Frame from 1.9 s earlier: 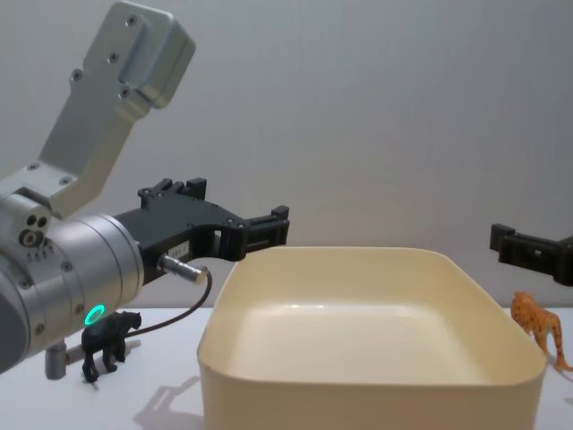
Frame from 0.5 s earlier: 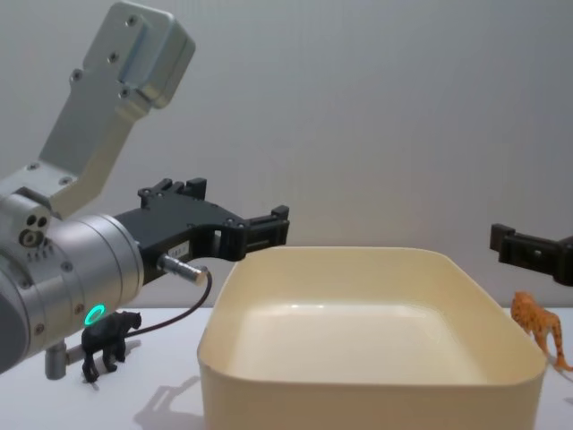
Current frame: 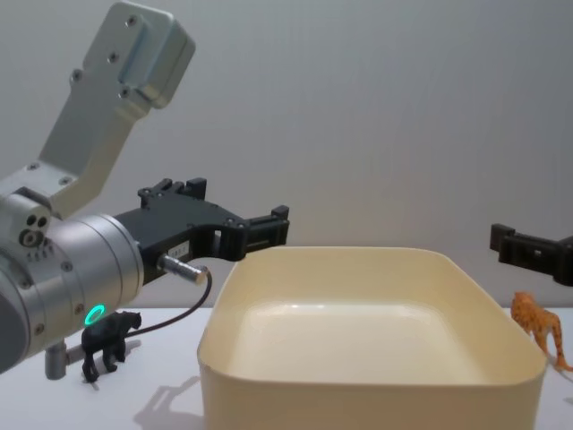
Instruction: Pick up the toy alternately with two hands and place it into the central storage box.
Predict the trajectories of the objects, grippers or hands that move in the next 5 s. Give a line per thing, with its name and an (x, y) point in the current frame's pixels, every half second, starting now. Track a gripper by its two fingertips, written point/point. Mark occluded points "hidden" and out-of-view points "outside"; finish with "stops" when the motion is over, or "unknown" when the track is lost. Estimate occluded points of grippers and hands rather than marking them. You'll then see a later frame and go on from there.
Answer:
tan toy lioness: hidden hidden hidden hidden hidden hidden hidden hidden (569, 229) (526, 257) (452, 304)
right gripper: (496, 237)/(571, 224) (512, 243)/(571, 230) outside outside outside outside outside outside outside outside outside

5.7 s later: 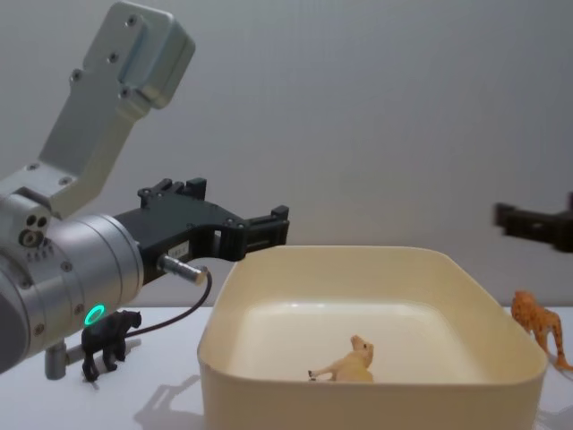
orange striped toy tiger: (539, 326) (539, 326) (539, 326) (539, 326) (539, 326) (535, 326) (545, 328) hidden (552, 184) (490, 189) (389, 286)
right gripper: (500, 215)/(571, 204) outside outside (552, 314)/(571, 305) (532, 332)/(569, 321) (532, 340)/(558, 330) (543, 341)/(561, 336) outside (545, 198)/(569, 194) (480, 200)/(503, 197) (394, 211)/(435, 208)

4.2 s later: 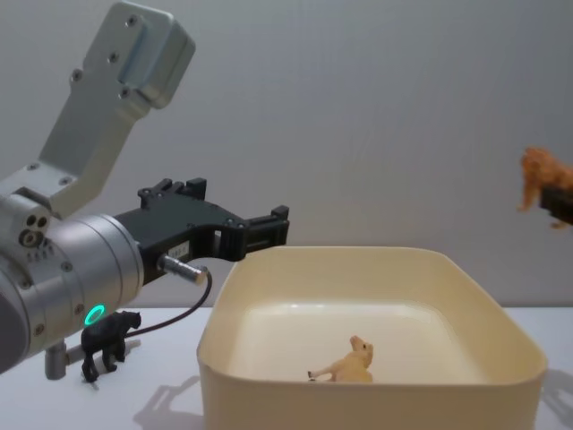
tan toy lioness: (350, 370) (350, 370) (331, 373) stops
orange striped toy tiger: (552, 184) (449, 193) (350, 348) stops
black toy panther: (107, 340) (107, 340) (107, 340) (107, 340) (107, 340) (107, 340) (107, 340) (107, 340) (107, 340) (107, 340) (117, 323)
left gripper: (198, 190)/(281, 220) (198, 190)/(281, 220) (198, 190)/(281, 220) (198, 190)/(281, 220) (198, 190)/(282, 220) (198, 206)/(278, 235) (145, 234)/(224, 256) (81, 271)/(164, 280) (64, 304)/(144, 308) (76, 327)/(147, 328) (97, 315)/(149, 316)
right gripper: (545, 198)/(569, 194) (436, 201)/(459, 198) (365, 219)/(419, 215) (421, 205)/(482, 202) (468, 192)/(535, 191) (481, 189)/(550, 188) (486, 187)/(555, 186) stops

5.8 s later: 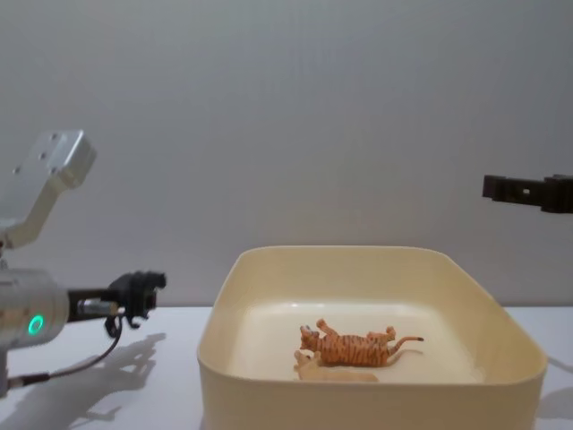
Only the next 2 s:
black toy panther: (133, 296) (194, 239) (254, 220) (286, 331) (256, 357)
left gripper: (131, 297)/(151, 298) (192, 240)/(212, 242) (253, 190)/(278, 192) (304, 171)/(350, 175) (332, 167)/(384, 171)

